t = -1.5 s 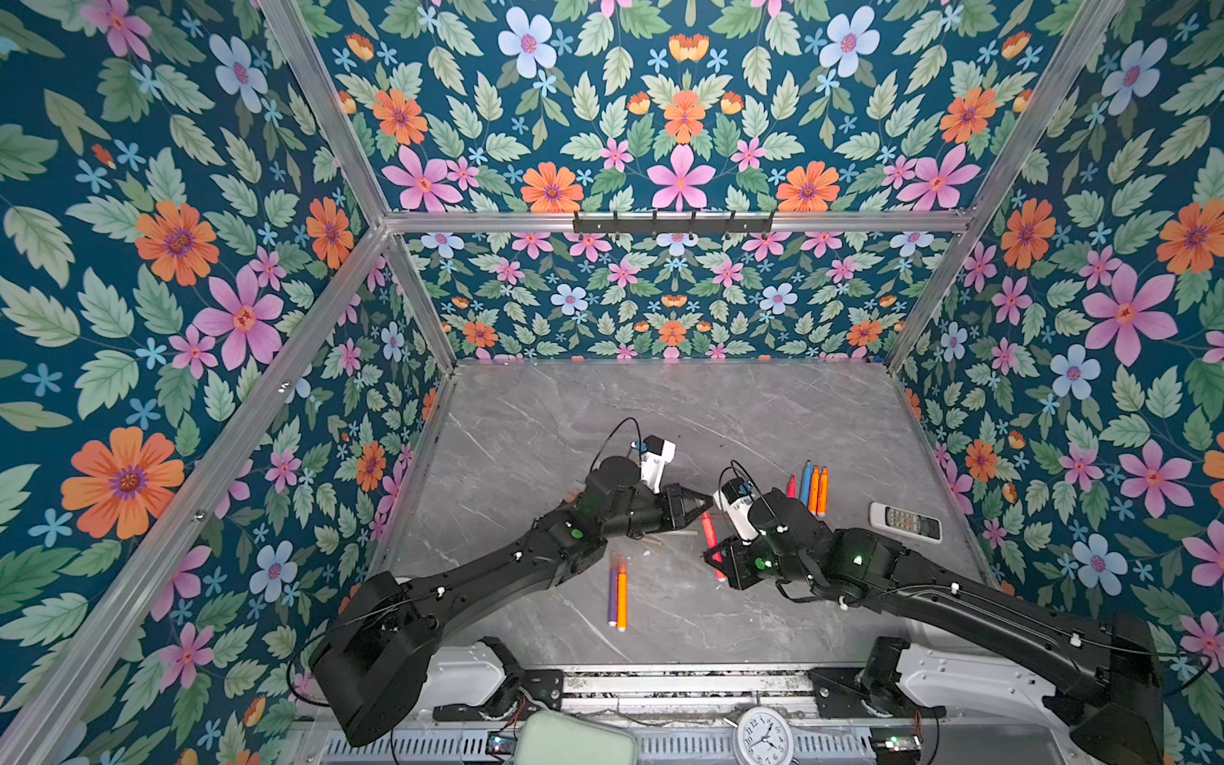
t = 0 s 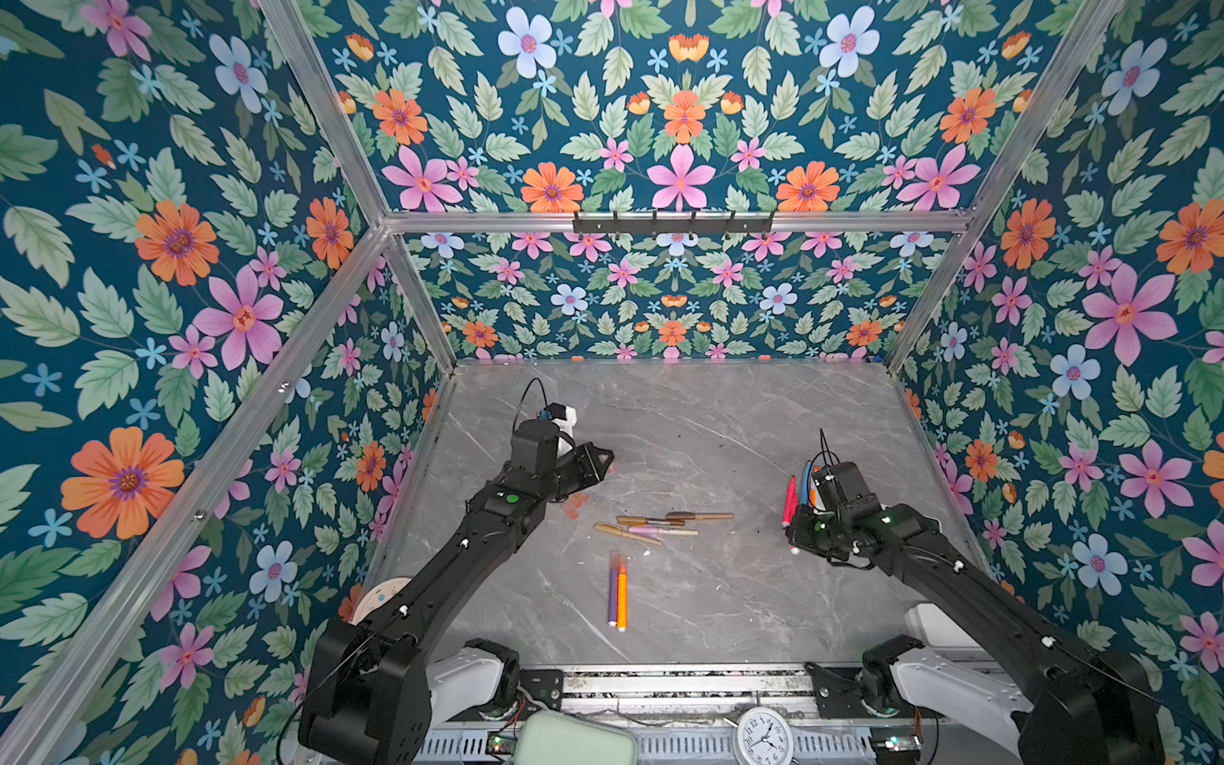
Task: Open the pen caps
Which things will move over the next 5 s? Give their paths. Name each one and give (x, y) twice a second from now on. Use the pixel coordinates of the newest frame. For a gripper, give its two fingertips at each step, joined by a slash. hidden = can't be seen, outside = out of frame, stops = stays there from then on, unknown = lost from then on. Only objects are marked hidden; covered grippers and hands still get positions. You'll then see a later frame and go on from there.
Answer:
orange highlighter: (622, 597) (622, 597) (622, 597) (622, 597) (622, 597) (622, 597) (622, 597) (622, 597) (624, 596) (637, 594) (654, 591)
translucent pinkish pen cap: (610, 457) (608, 457) (607, 457) hidden hidden hidden hidden (576, 528) stops
robot's left gripper: (608, 456)/(611, 454) (605, 457)/(608, 455) (605, 456)/(608, 455) (589, 466)/(593, 465) (559, 526)/(563, 524) (553, 534)/(565, 528) (554, 524)/(567, 518) (557, 460)/(571, 456) (545, 482)/(561, 481) stops
robot's right gripper: (787, 533)/(792, 535) (795, 509)/(800, 510) (792, 506)/(804, 508) (791, 499)/(806, 502) (785, 516)/(800, 519) (784, 513)/(799, 516) (765, 515)/(780, 516) (655, 568)/(670, 562) (615, 604)/(635, 596) (640, 602)/(660, 594) (650, 606)/(669, 599)

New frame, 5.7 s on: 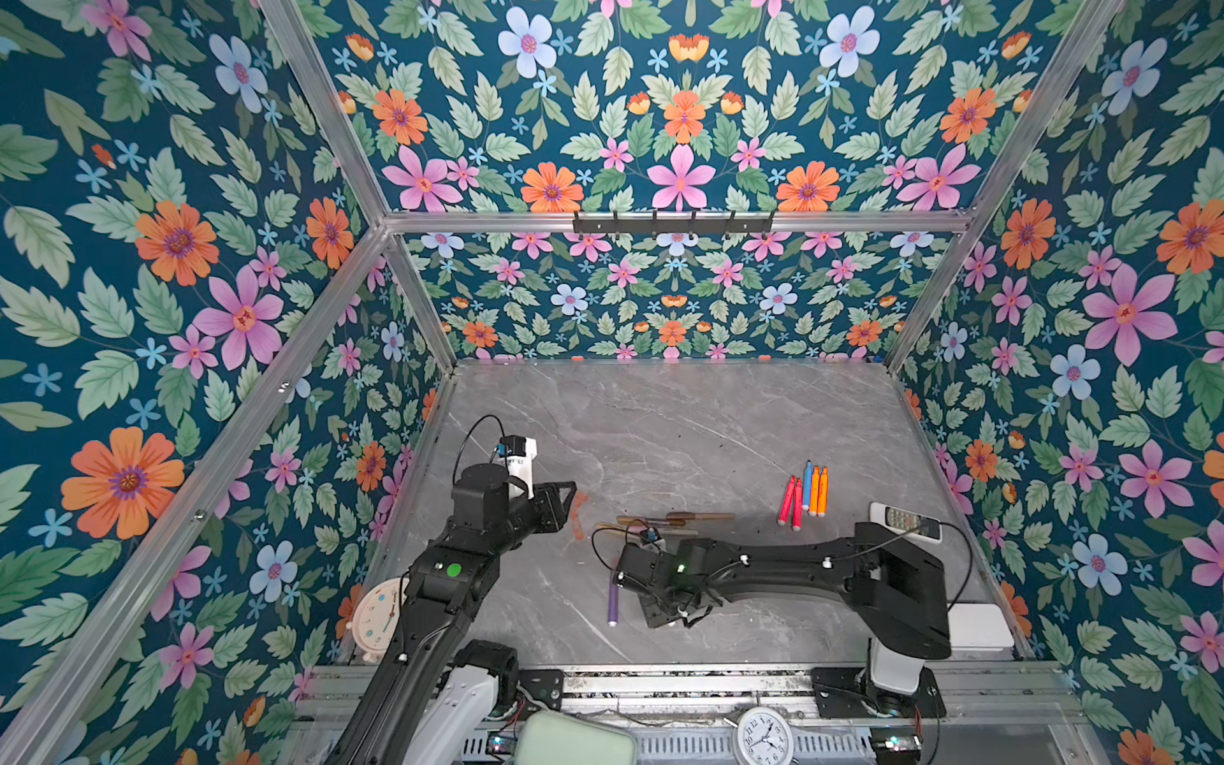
orange highlighter: hidden hidden (674, 570) (675, 560) (679, 557) (681, 557) (679, 555) (678, 553) (674, 549) (664, 530) (648, 523)
translucent pinkish pen cap: hidden hidden (656, 540) (660, 530) (665, 526) (665, 524) (664, 523) (662, 521) (660, 517) (652, 497) (638, 485)
robot's left gripper: (559, 488)/(575, 486) (606, 513)/(620, 506) (639, 513)/(651, 506) (659, 516)/(664, 513) (665, 518)/(670, 516) (667, 516)/(671, 514) (668, 514)/(670, 513) (668, 515)/(670, 514) (667, 515)/(669, 514) (651, 484)/(654, 483) (636, 480)/(639, 478)
robot's right gripper: (662, 604)/(666, 602) (673, 579)/(677, 577) (673, 571)/(677, 569) (674, 568)/(678, 566) (678, 560)/(682, 559) (679, 561)/(683, 560) (678, 564)/(682, 563) (668, 573)/(687, 564) (674, 571)/(679, 568) (659, 547)/(665, 545) (647, 543)/(652, 540)

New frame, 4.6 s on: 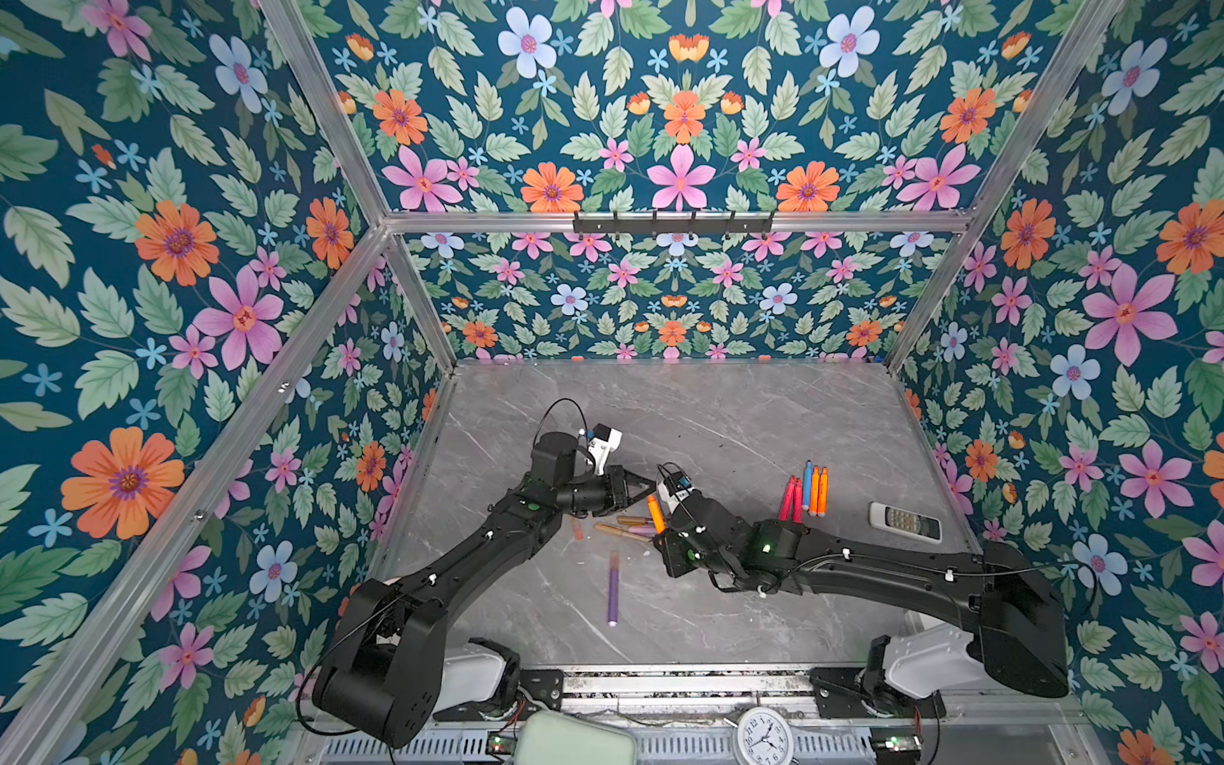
orange highlighter: (662, 526) (645, 522) (634, 531) (668, 551) (708, 558) (719, 554) (721, 553) (735, 546) (761, 533) (786, 507) (779, 499)
translucent pinkish pen cap: (650, 492) (635, 484) (621, 464) (597, 475) hidden hidden hidden hidden (570, 530) stops
robot's left gripper: (650, 482)/(652, 481) (633, 479)/(635, 478) (622, 472)/(624, 470) (604, 433)/(607, 432) (564, 511)/(568, 510) (555, 542)/(559, 540) (556, 530)/(561, 527) (556, 524)/(568, 518) (558, 489)/(569, 484) (551, 465)/(564, 465) (555, 480)/(567, 481)
robot's right gripper: (658, 545)/(663, 543) (645, 542)/(650, 540) (633, 545)/(638, 542) (669, 608)/(674, 605) (711, 581)/(717, 579) (719, 578)/(725, 576) (722, 577)/(728, 576) (723, 577)/(728, 576) (755, 558)/(760, 559) (786, 513)/(792, 515) (773, 511)/(778, 513)

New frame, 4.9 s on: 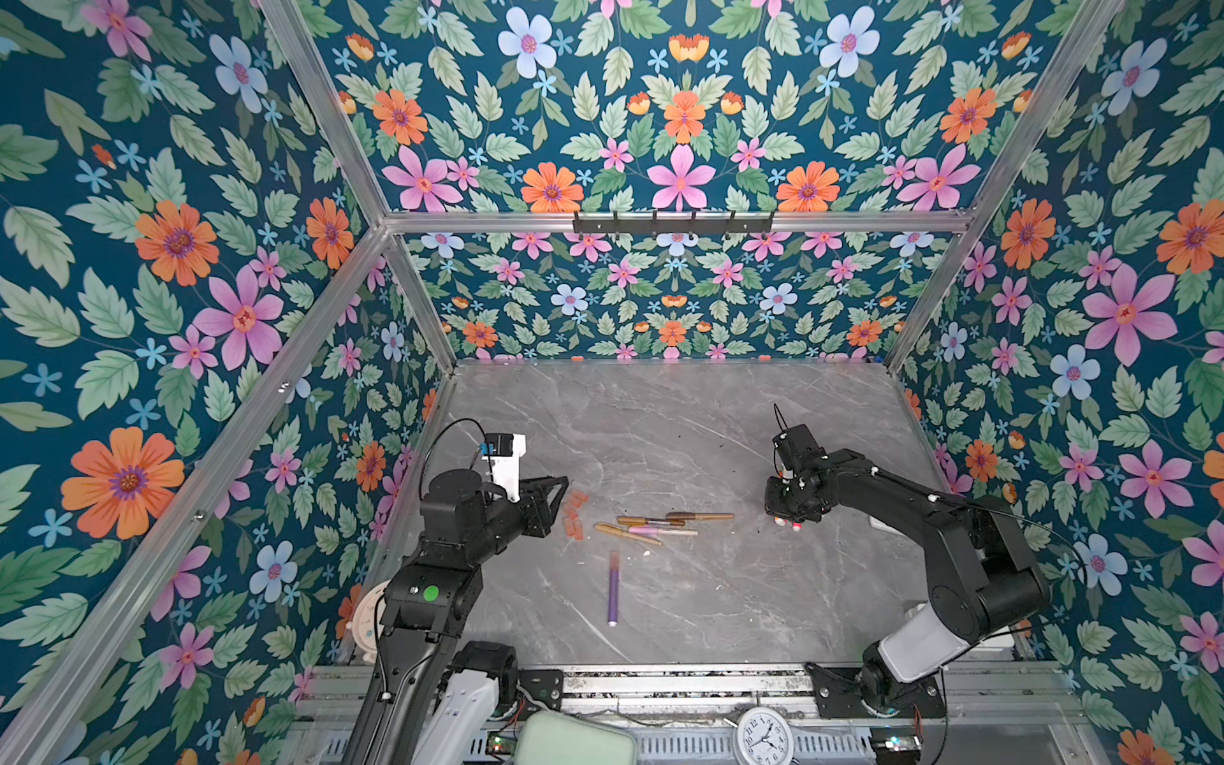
robot's right gripper: (774, 510)/(779, 512) (774, 513)/(779, 515) (779, 515)/(785, 516) (776, 514)/(788, 518) (770, 509)/(783, 512) (763, 511)/(773, 512) (761, 512)/(781, 516) (759, 511)/(780, 514) (669, 575)/(688, 572) (604, 607)/(625, 600) (618, 609)/(622, 608)

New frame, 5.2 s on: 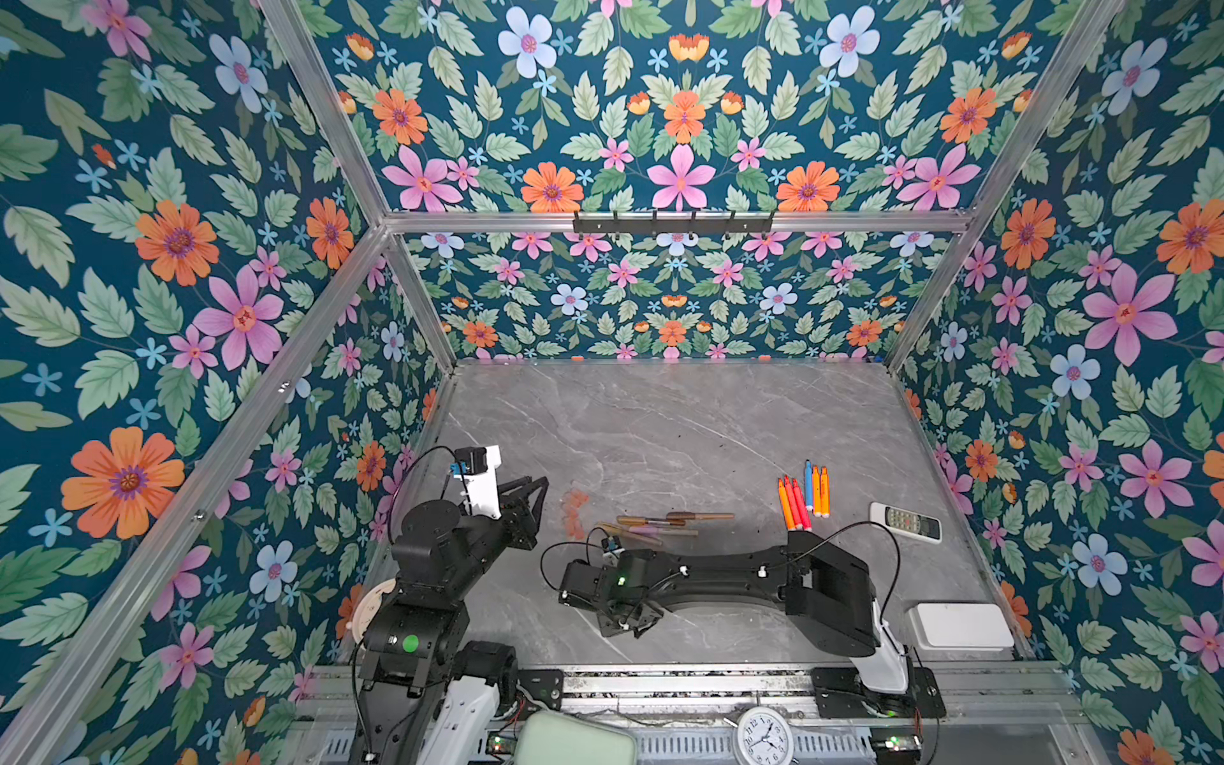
purple highlighter: hidden hidden (685, 512) (687, 496) (694, 501) (691, 498) (690, 497) (688, 495) (687, 484) (690, 516) (713, 533)
translucent pinkish pen cap: hidden hidden (670, 482) (673, 466) (681, 469) (681, 469) (681, 467) (681, 466) (681, 449) (644, 409) (627, 407)
robot's left gripper: (534, 479)/(548, 480) (556, 479)/(570, 475) (618, 427)/(628, 417) (657, 443)/(665, 434) (669, 458)/(676, 450) (682, 464)/(687, 458) (683, 463)/(685, 461) (683, 465)/(685, 463) (680, 441)/(682, 440) (658, 423)/(661, 421) (629, 399)/(632, 398)
robot's right gripper: (623, 611)/(628, 610) (674, 560)/(678, 558) (689, 531)/(693, 529) (693, 520)/(696, 519) (700, 521)/(703, 521) (696, 517)/(699, 516) (693, 517)/(698, 517) (686, 515)/(689, 514) (682, 501)/(686, 500) (678, 507)/(682, 506) (709, 548)/(713, 547)

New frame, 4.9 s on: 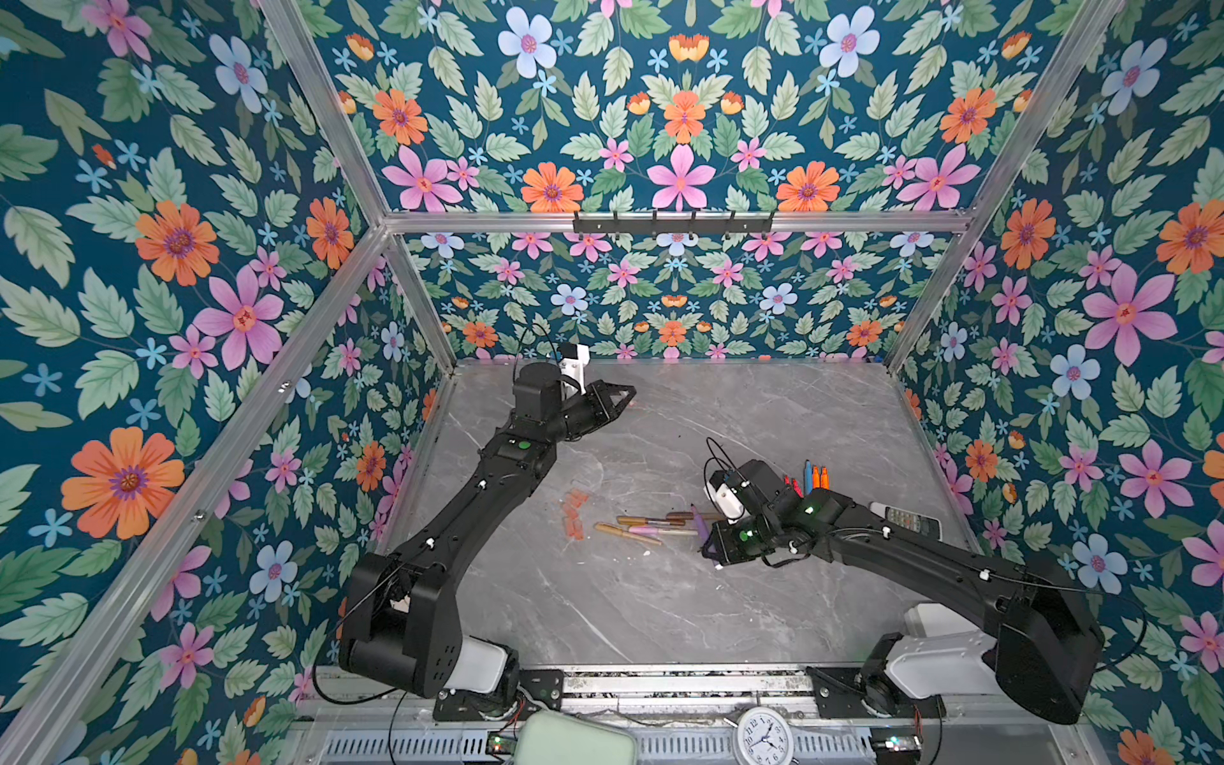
purple highlighter: (706, 537) (743, 517) (758, 511) (760, 513) (761, 514) (765, 505) (773, 503) (778, 505) (778, 505) hidden (778, 505)
translucent pinkish pen cap: (631, 394) (611, 458) (595, 497) hidden hidden (566, 539) stops
robot's left gripper: (630, 391)/(633, 390) (610, 463)/(613, 461) (570, 513)/(573, 511) (555, 544)/(559, 541) (553, 542)/(570, 531) (552, 516)/(570, 505) (547, 457)/(568, 452) (547, 479)/(567, 475) (552, 480)/(572, 475) (535, 462)/(557, 460) (535, 480)/(557, 479)
robot's right gripper: (703, 552)/(708, 551) (746, 525)/(751, 525) (755, 523)/(761, 524) (759, 528)/(765, 528) (759, 528)/(764, 528) (762, 521)/(768, 521) (772, 518)/(777, 518) (773, 512)/(786, 511) (771, 508)/(785, 508) (675, 551)/(684, 546) (650, 548)/(663, 541)

